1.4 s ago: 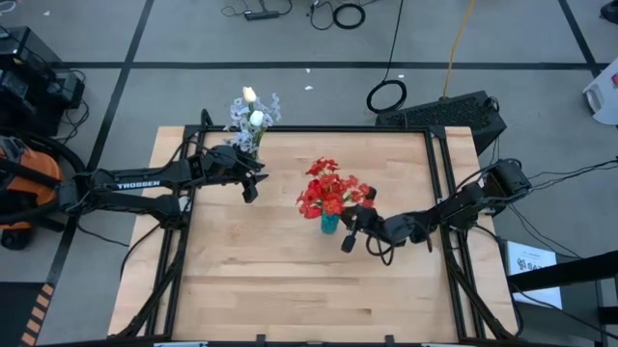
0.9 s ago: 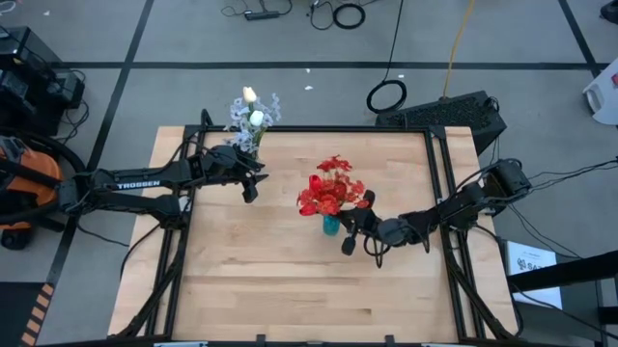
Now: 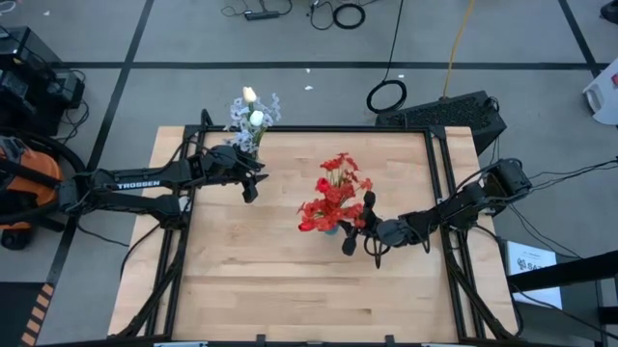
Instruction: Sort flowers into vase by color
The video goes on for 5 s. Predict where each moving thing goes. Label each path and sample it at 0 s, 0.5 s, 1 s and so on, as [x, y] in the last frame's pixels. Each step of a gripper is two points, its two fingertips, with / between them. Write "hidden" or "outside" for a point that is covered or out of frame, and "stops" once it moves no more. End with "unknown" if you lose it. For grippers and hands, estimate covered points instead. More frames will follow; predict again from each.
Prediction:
red flower bouquet: [334, 200] [332, 200] [330, 203] [324, 205] stops
robot's left gripper: [265, 166]/[268, 175] [265, 166]/[268, 175] [265, 166]/[268, 175] [265, 166]/[268, 175] [265, 166]/[268, 175] [265, 166]/[268, 176] [265, 166]/[268, 175] [265, 166]/[268, 175] [260, 171]/[262, 181] [256, 192]/[256, 202] [249, 196]/[249, 207]
robot's right gripper: [330, 215]/[333, 210] [329, 216]/[333, 209] [329, 217]/[331, 211] [322, 220]/[324, 214] [321, 221]/[324, 214] [324, 221]/[327, 216] [334, 222]/[337, 215] [348, 214]/[350, 207] [365, 216]/[367, 209] [369, 208]/[371, 202] [379, 207]/[380, 201]

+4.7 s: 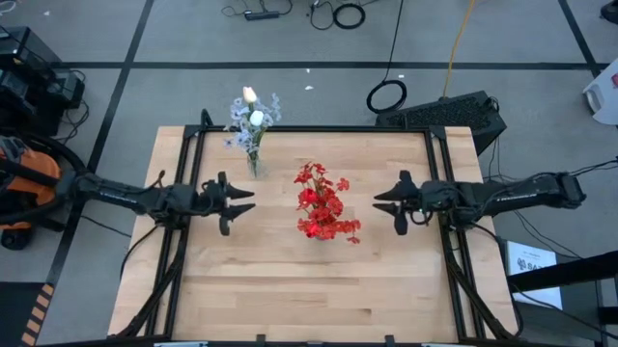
robot's left gripper: [254, 194]/[255, 205] [249, 206]/[247, 216] [248, 196]/[247, 207] [240, 194]/[240, 204] stops
robot's right gripper: [373, 205]/[374, 199] [381, 211]/[381, 205] [383, 206]/[383, 200] [388, 203]/[388, 198] [388, 207]/[388, 202] [386, 202]/[386, 195] [385, 209]/[384, 203] stops

